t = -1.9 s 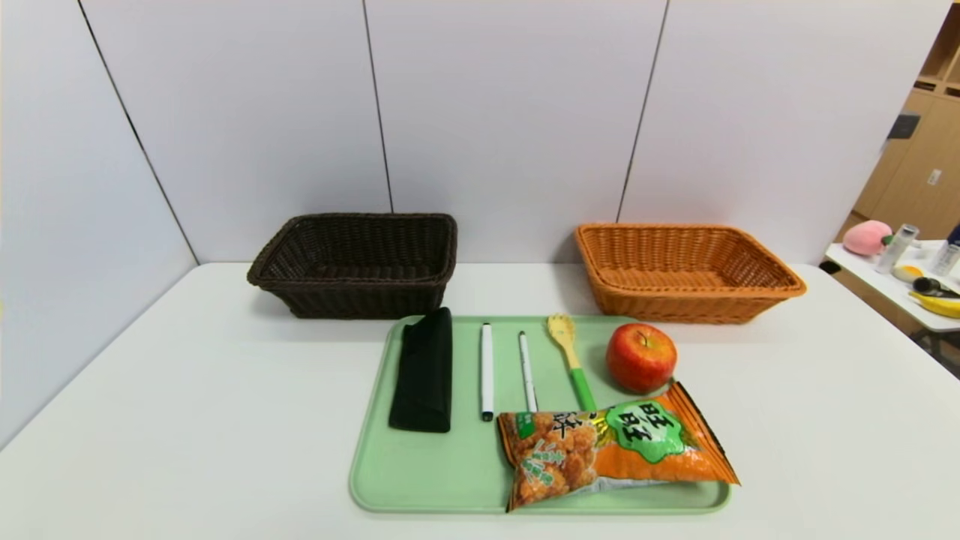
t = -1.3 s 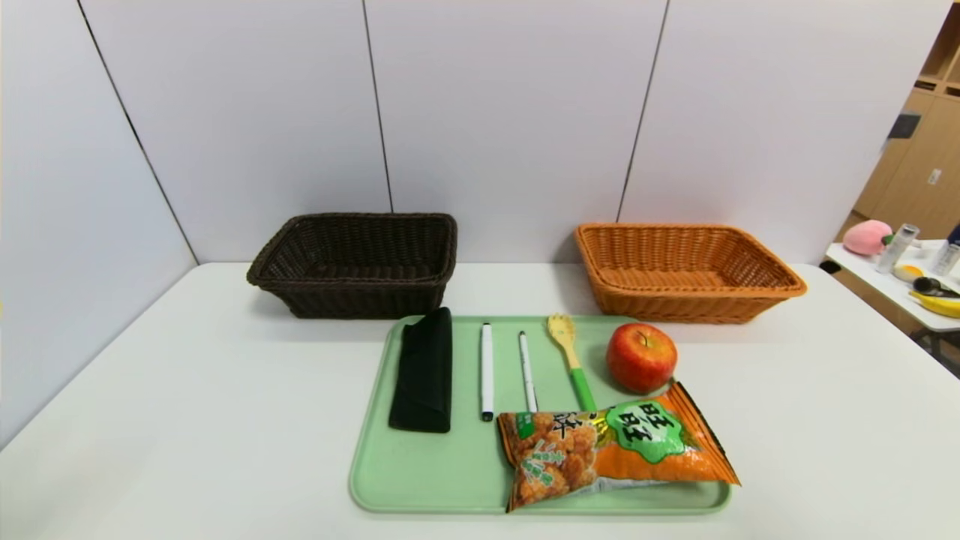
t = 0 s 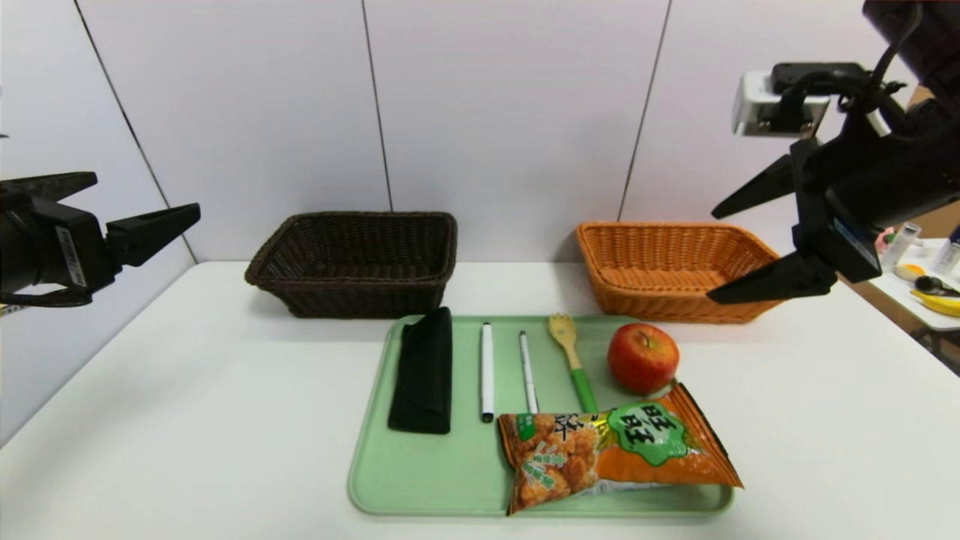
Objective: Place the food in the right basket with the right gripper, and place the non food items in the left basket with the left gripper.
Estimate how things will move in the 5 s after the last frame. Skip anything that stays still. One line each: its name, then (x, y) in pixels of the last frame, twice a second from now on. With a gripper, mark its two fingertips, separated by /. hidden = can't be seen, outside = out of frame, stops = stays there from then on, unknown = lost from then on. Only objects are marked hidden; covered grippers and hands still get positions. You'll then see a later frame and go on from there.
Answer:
orange snack bag: (615, 449) (615, 449) (615, 449) (615, 449) (615, 449) (614, 446) (611, 435) (624, 354) (684, 190) (797, 140) (774, 154)
left gripper: (96, 177)/(199, 212) (99, 193)/(203, 231) (105, 212)/(206, 249) (101, 209)/(204, 247) (91, 204)/(195, 243) (85, 200)/(191, 239) (89, 213)/(195, 251) (92, 220)/(195, 259) (74, 218)/(183, 253) (60, 216)/(171, 247) (54, 219)/(166, 249)
right gripper: (708, 295)/(713, 214) (664, 398)/(649, 303) (638, 489)/(617, 378) (613, 494)/(594, 390) (595, 493)/(584, 401) (584, 486)/(581, 411) (578, 456)/(583, 411) (588, 367)/(600, 336) (650, 181)/(667, 164) (777, 125)/(795, 121) (751, 151)/(774, 148)

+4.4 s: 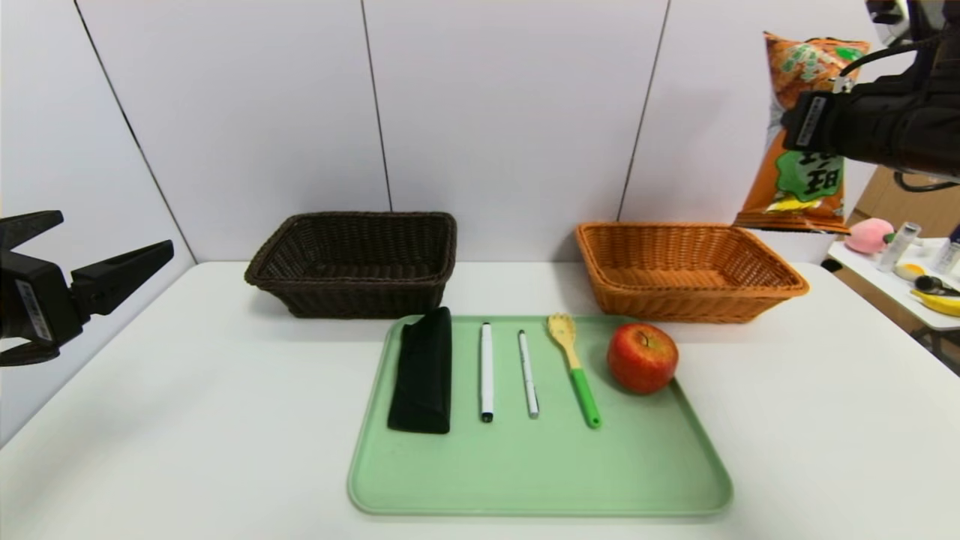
orange snack bag: (801, 138) (781, 149) (736, 175) (698, 200) (698, 216) (697, 222) (701, 224) stops
left gripper: (62, 216)/(173, 247) (55, 217)/(167, 247) (54, 226)/(166, 255) (54, 233)/(165, 261) (50, 232)/(162, 260) (41, 231)/(155, 258) (44, 236)/(157, 263) (47, 241)/(159, 269) (47, 247)/(160, 275) stops
right gripper: (782, 120)/(798, 116) (759, 145)/(781, 142) (713, 175)/(738, 172) (675, 202)/(702, 199) (674, 206)/(710, 204) (665, 200)/(727, 199) (653, 240)/(720, 232) (642, 280)/(712, 265) (621, 319)/(690, 299) (602, 347)/(668, 326) (596, 358)/(663, 337)

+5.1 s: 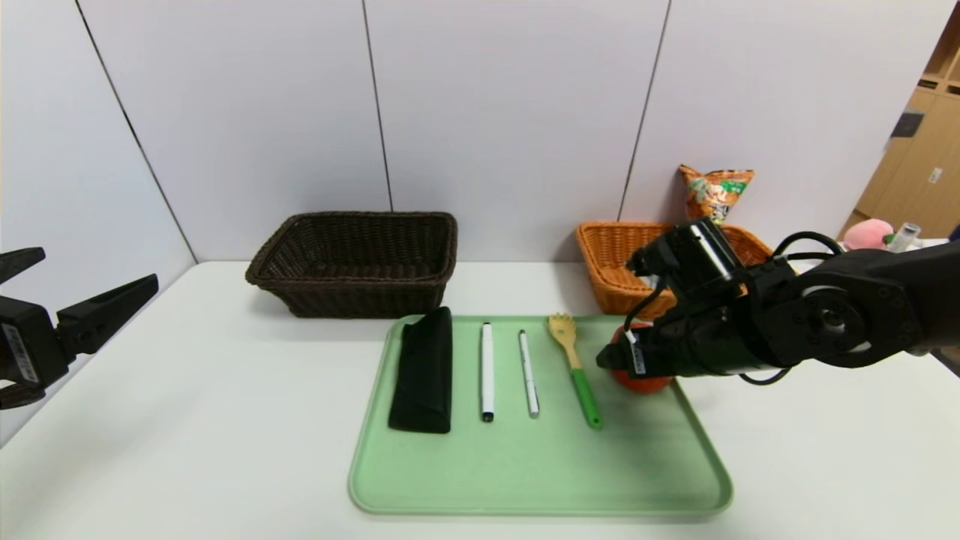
red apple: (642, 357) (642, 357) (651, 314) (699, 206) (686, 197) (663, 218) (647, 244) (635, 260) stops
left gripper: (43, 253)/(158, 282) (48, 259)/(160, 288) (48, 260)/(161, 288) (50, 258)/(162, 287) (50, 260)/(162, 288) (51, 262)/(163, 291) stops
right gripper: (595, 360)/(663, 339) (604, 360)/(662, 340) (612, 319)/(671, 301) (656, 214)/(716, 200) (648, 201)/(704, 190) (630, 220)/(683, 210) (616, 245)/(669, 236) (608, 254)/(667, 246) (607, 241)/(669, 234) (593, 219)/(656, 209) (559, 270)/(620, 255)

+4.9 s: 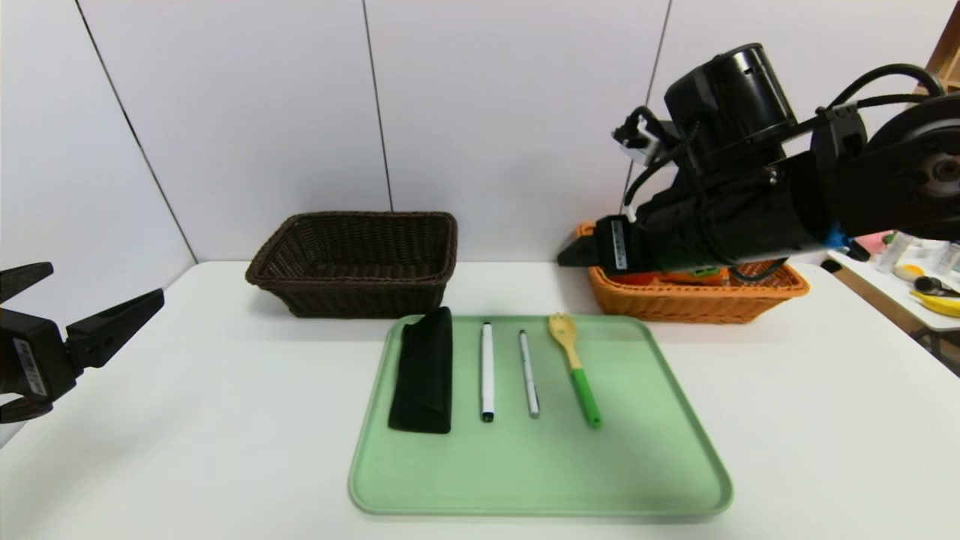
wooden spoon with green handle: (574, 368) (574, 368) (574, 368) (574, 368) (574, 368) (575, 368) (580, 358) (562, 275) (486, 194) (417, 166) (400, 201)
left gripper: (53, 268)/(163, 297) (51, 274)/(162, 304) (50, 279)/(161, 308) (51, 280)/(162, 309) (49, 280)/(161, 309) (48, 280)/(161, 310) (49, 281)/(161, 311) (53, 288)/(164, 317) (56, 290)/(166, 319) (61, 293)/(170, 321) (68, 296)/(175, 324)
right gripper: (558, 260)/(621, 245) (562, 341)/(617, 320) (544, 369)/(596, 350) (542, 373)/(592, 356) (545, 367)/(588, 354) (561, 363)/(582, 357) (566, 354)/(581, 349) (552, 275)/(567, 271) (480, 213)/(496, 211) (414, 203)/(430, 200) (401, 240)/(417, 237)

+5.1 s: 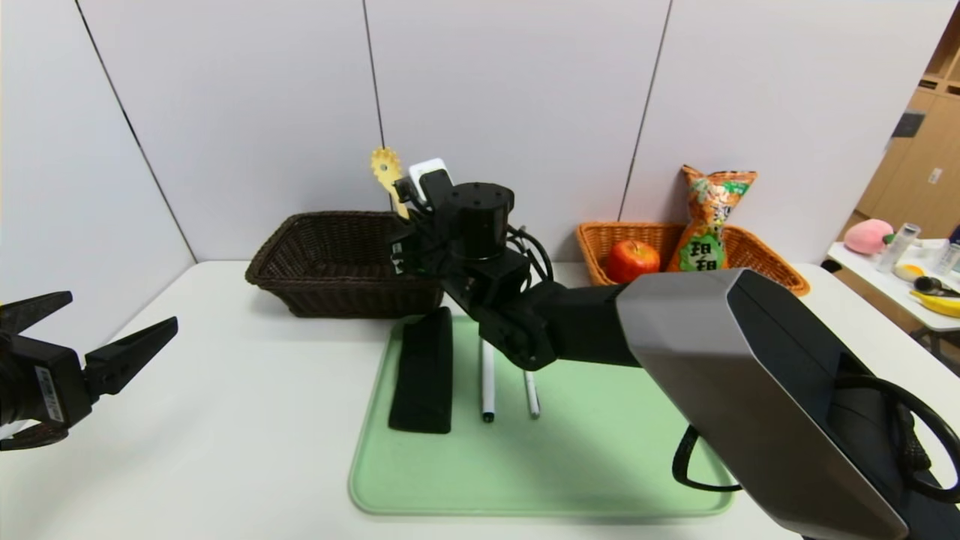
wooden spoon with green handle: (402, 210) (410, 232) (400, 249) (389, 266) (379, 280) (379, 280) (379, 280) (379, 280) hidden hidden hidden
left gripper: (70, 297)/(177, 324) (75, 303)/(180, 330) (71, 299)/(177, 326) (66, 295)/(173, 322) (67, 289)/(174, 317) (105, 275)/(205, 308) (142, 261)/(237, 299) (261, 259)/(348, 292) (351, 285)/(433, 305) (396, 319)/(477, 326) (385, 335)/(468, 337)
right gripper: (403, 249)/(420, 246) (402, 252)/(445, 246) (480, 193)/(531, 187) (563, 130)/(621, 124) (652, 89)/(715, 82) (769, 198)/(838, 181) (886, 306)/(958, 279) (884, 353)/(958, 324) (881, 381)/(958, 351) (878, 396)/(958, 366) (876, 403)/(958, 373)

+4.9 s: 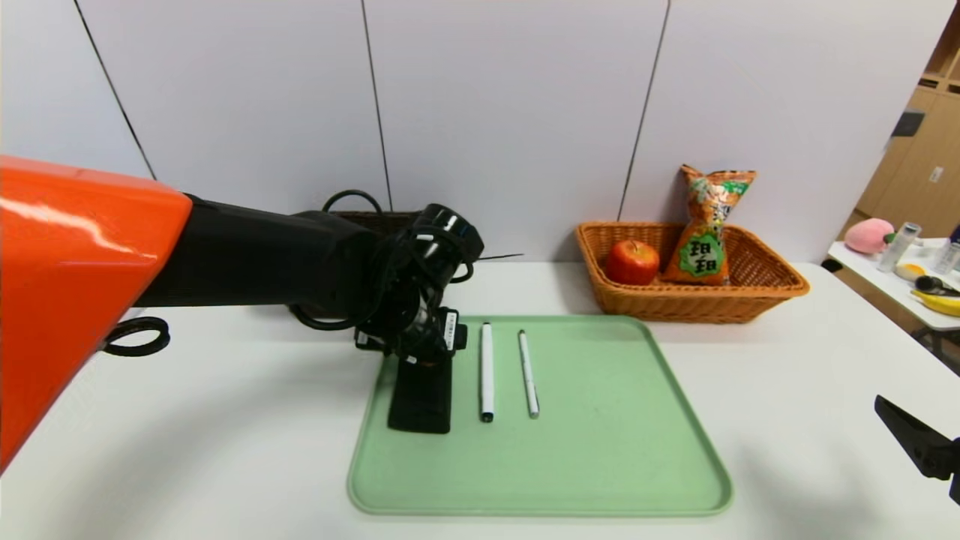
left gripper: (384, 333)/(466, 336) (387, 339)/(471, 342) (391, 345)/(476, 348) (392, 351)/(478, 354) (397, 355)/(460, 357) (400, 350)/(451, 353) (395, 334)/(444, 338) (387, 313)/(435, 318) (379, 292)/(426, 298) (381, 319)/(444, 326) (386, 337)/(459, 344)
right gripper: (876, 402)/(958, 372) (877, 405)/(958, 375) (879, 405)/(958, 375) (879, 404)/(958, 374) (879, 403)/(958, 374) (880, 403)/(958, 374) (880, 406)/(958, 376) (879, 410)/(958, 380) (878, 414)/(958, 383) (878, 418)/(958, 388) (883, 430)/(958, 400)

